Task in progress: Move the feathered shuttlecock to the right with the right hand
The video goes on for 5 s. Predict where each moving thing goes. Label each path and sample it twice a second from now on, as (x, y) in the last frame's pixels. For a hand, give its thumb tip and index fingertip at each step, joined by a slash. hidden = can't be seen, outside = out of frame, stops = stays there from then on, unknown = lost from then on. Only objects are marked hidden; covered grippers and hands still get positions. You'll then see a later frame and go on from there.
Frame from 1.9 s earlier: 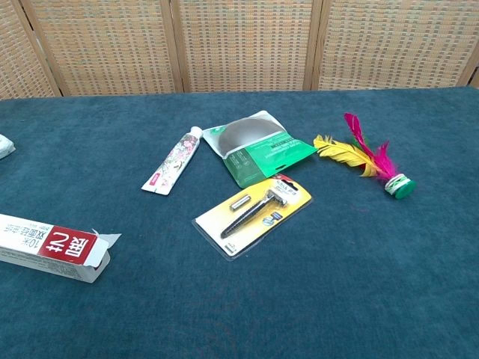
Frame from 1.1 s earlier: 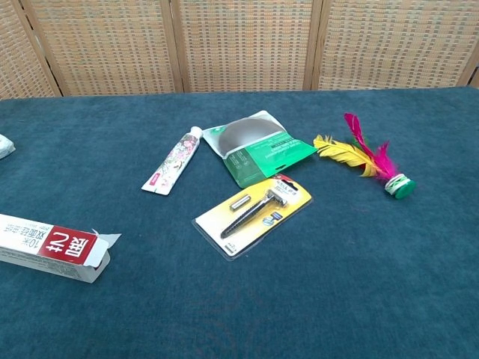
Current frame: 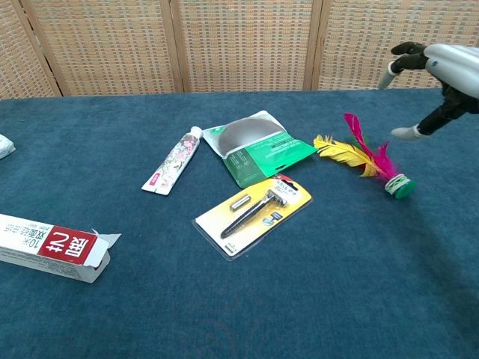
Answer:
colorful feathered shuttlecock: (368, 159) (368, 159) (368, 159) (368, 159) (368, 160) (367, 161) (367, 161) (368, 160) (369, 159) (368, 156) (358, 137)
five-fingered robot hand: (393, 132)/(381, 87) (339, 131)/(341, 94) (346, 131)/(352, 99) (349, 132)/(355, 109) (347, 136)/(354, 115) (348, 136)/(355, 118) (350, 138)/(356, 123) (351, 136)/(357, 126) (351, 134)/(357, 125) (351, 132)/(357, 123) (347, 111)/(354, 103)

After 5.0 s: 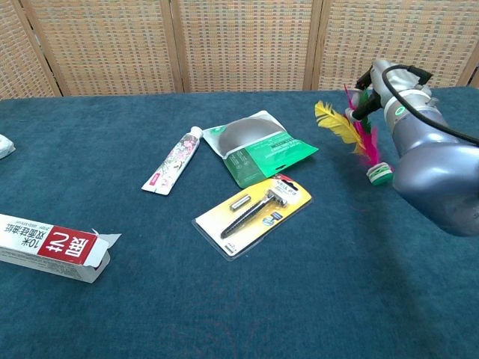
colorful feathered shuttlecock: (358, 137) (392, 105) (427, 91) (441, 107) (442, 117) (449, 118) (459, 132) (462, 141) (470, 145) (477, 150) (478, 151)
five-fingered robot hand: (347, 111)/(354, 103) (393, 83)/(403, 74) (436, 70)/(451, 62) (451, 88)/(465, 81) (453, 99)/(466, 93) (463, 100)/(474, 95) (472, 114)/(478, 109) (475, 123)/(478, 118) outside outside outside

